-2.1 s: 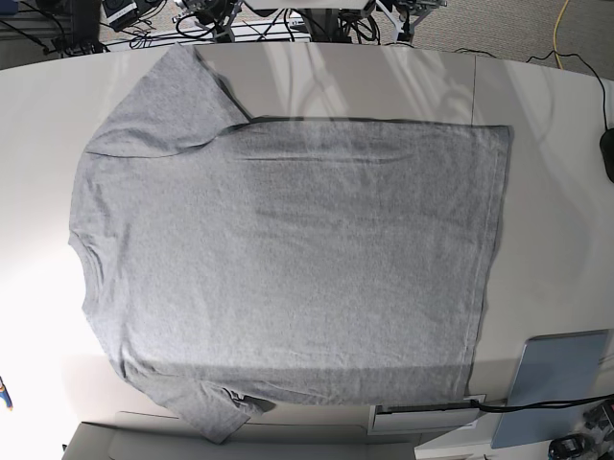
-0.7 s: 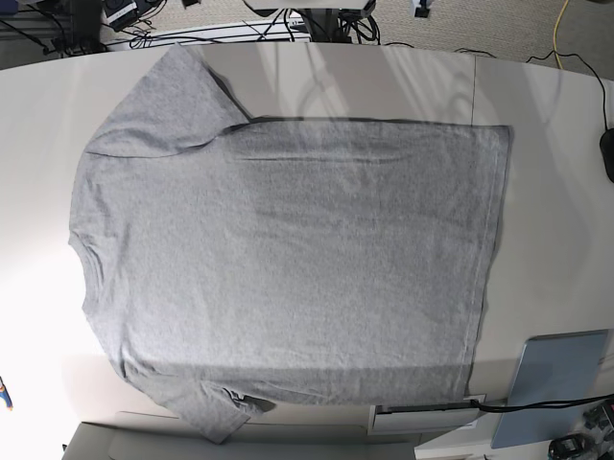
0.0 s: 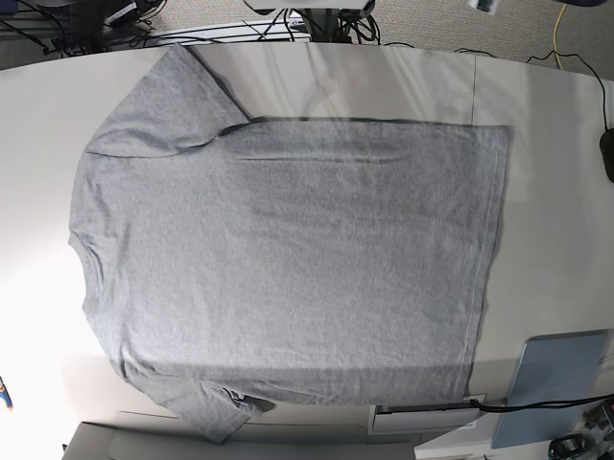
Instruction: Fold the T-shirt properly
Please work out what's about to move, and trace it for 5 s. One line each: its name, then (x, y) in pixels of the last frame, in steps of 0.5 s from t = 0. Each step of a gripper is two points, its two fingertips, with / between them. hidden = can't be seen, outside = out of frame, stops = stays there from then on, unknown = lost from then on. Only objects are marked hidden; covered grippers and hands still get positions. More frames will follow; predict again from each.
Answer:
grey T-shirt: (280, 251) (280, 251) (280, 251) (280, 251) (279, 252) (279, 252) (279, 252) (279, 253) (282, 234) (286, 210) (290, 186)
robot's left gripper: (472, 4)/outside (516, 102)/(496, 83) (506, 135)/(492, 113) (493, 163)/(482, 142) (484, 150)/(483, 148) (482, 151)/(481, 149) (482, 152)/(481, 149) (482, 152)/(481, 149) (482, 151)/(481, 149) (493, 103)/(492, 100) (497, 38)/(496, 36)
robot's right gripper: outside (139, 44)/(129, 53) (136, 50)/(115, 71) (132, 59)/(111, 79) (141, 67)/(126, 89) (118, 78)/(110, 101) (120, 85)/(111, 107) (137, 117)/(129, 138) (116, 123)/(115, 124) (101, 89)/(101, 90) (97, 53)/(96, 55)

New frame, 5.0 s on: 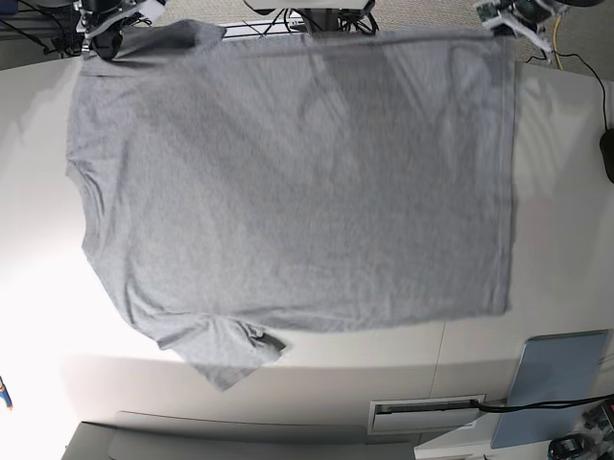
grey T-shirt: (290, 186) (290, 210) (291, 221) (294, 222) (294, 223) (294, 224) stops
robot's left gripper: (497, 38)/(496, 36) (505, 92)/(503, 90) (506, 142)/(504, 140) (507, 151)/(504, 149) (507, 159)/(504, 157) (508, 167)/(505, 165) (511, 182)/(508, 181) (508, 195)/(505, 193) (507, 199)/(504, 197) (526, 208)/(502, 194) (502, 190)/(502, 189)
robot's right gripper: (97, 53)/(96, 55) (67, 98)/(66, 99) (78, 149)/(76, 151) (110, 177)/(108, 178) (101, 193)/(100, 194) (101, 196)/(99, 197) (99, 202)/(97, 203) (99, 201)/(97, 203) (98, 201)/(97, 203) (106, 194)/(93, 206) (97, 191)/(97, 191)

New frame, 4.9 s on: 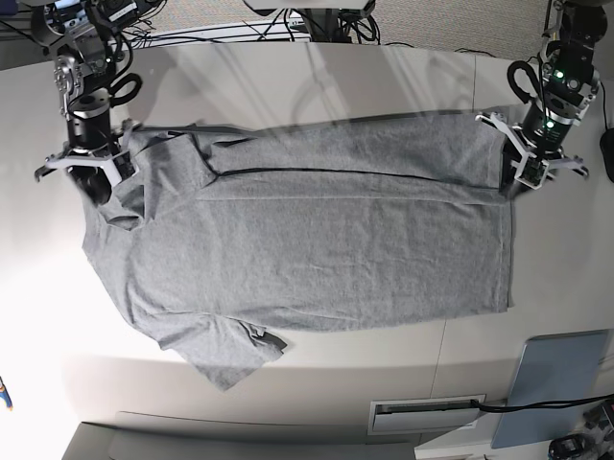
grey T-shirt: (293, 228) (291, 228) (290, 226) (290, 221) (290, 220) (289, 209) (286, 181) (286, 166) (290, 159) stops
robot's left gripper: (515, 200)/(504, 194) (473, 159)/(473, 159) (463, 135)/(463, 135) (488, 111)/(488, 111) (479, 152)/(479, 152) (461, 125)/(460, 124) (464, 73)/(464, 73) (464, 62)/(464, 62) (491, 76)/(491, 76) (526, 174)/(504, 169) (515, 248)/(495, 246)
robot's right gripper: (97, 196)/(89, 200) (88, 160)/(87, 160) (89, 145)/(89, 145) (75, 133)/(75, 133) (86, 163)/(85, 163) (91, 133)/(90, 133) (95, 95)/(95, 95) (76, 75)/(76, 76) (70, 120)/(69, 120) (83, 189)/(61, 196) (90, 181)/(68, 186)

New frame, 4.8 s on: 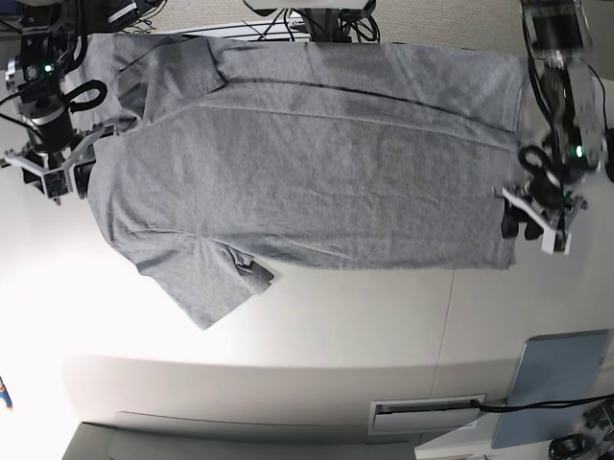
grey T-shirt: (290, 159) (290, 159) (290, 159) (290, 159) (290, 159) (290, 159) (290, 159) (290, 158) (281, 145) stops
robot's left gripper: (527, 236)/(506, 235) (520, 258)/(501, 259) (508, 256)/(490, 255) (496, 257)/(494, 257) (495, 256)/(493, 256) (495, 255)/(493, 255) (495, 255)/(493, 255) (499, 249)/(496, 249) (514, 196)/(512, 195) (521, 184)/(519, 184) (522, 183)/(520, 183)
robot's right gripper: (83, 188)/(62, 194) (100, 174)/(78, 178) (97, 179)/(76, 183) (95, 188)/(74, 192) (133, 241)/(114, 244) (144, 265)/(127, 270) (146, 261)/(145, 262) (132, 265)/(132, 265) (99, 209)/(98, 209) (105, 230)/(86, 237) (156, 269)/(137, 271)

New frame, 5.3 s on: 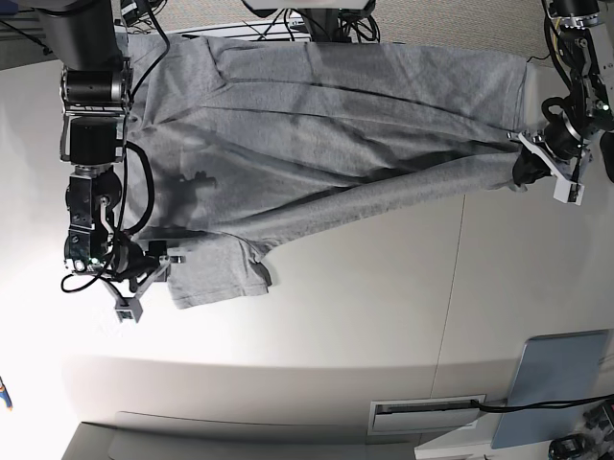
grey T-shirt: (278, 142) (279, 141) (279, 141) (283, 136) (291, 123) (296, 111) (297, 105) (297, 101) stops
robot's left gripper: (522, 183)/(520, 183) (522, 183)/(520, 183) (522, 183)/(520, 183) (522, 183)/(520, 183) (518, 183)/(516, 182) (513, 145)/(510, 144) (512, 130)/(509, 129) (512, 129)/(510, 129) (531, 133)/(529, 132) (530, 117)/(528, 116) (538, 121)/(522, 116)
robot's right gripper: (169, 262)/(149, 261) (164, 242)/(145, 241) (163, 242)/(162, 242) (144, 257)/(143, 257) (116, 201)/(115, 201) (108, 146)/(107, 147) (111, 112)/(110, 112) (113, 86)/(111, 87) (112, 85)/(111, 86) (112, 83)/(111, 84) (128, 72)/(108, 84)

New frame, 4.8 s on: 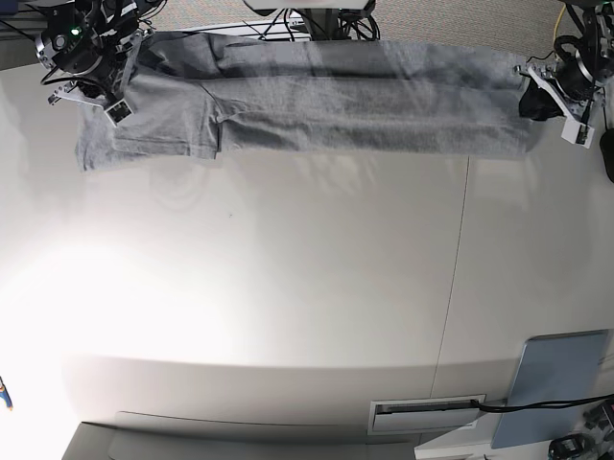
grey T-shirt: (299, 97) (299, 97) (305, 98) (322, 101) (338, 105) (317, 103) (296, 99) (282, 99) (279, 99) stops
robot's left gripper: (535, 120)/(525, 117) (541, 129)/(522, 124) (535, 118)/(518, 117) (509, 108)/(506, 108) (553, 150)/(549, 150) (484, 136)/(480, 135) (385, 110)/(381, 108) (346, 108)/(342, 106) (336, 116)/(319, 106) (342, 118)/(324, 105) (356, 137)/(338, 123)
robot's right gripper: (123, 76)/(114, 81) (128, 80)/(107, 90) (129, 82)/(109, 93) (130, 92)/(109, 103) (134, 119)/(113, 130) (132, 129)/(111, 139) (131, 130)/(110, 140) (131, 130)/(110, 140) (130, 129)/(109, 139) (140, 124)/(118, 134) (83, 88)/(63, 92)

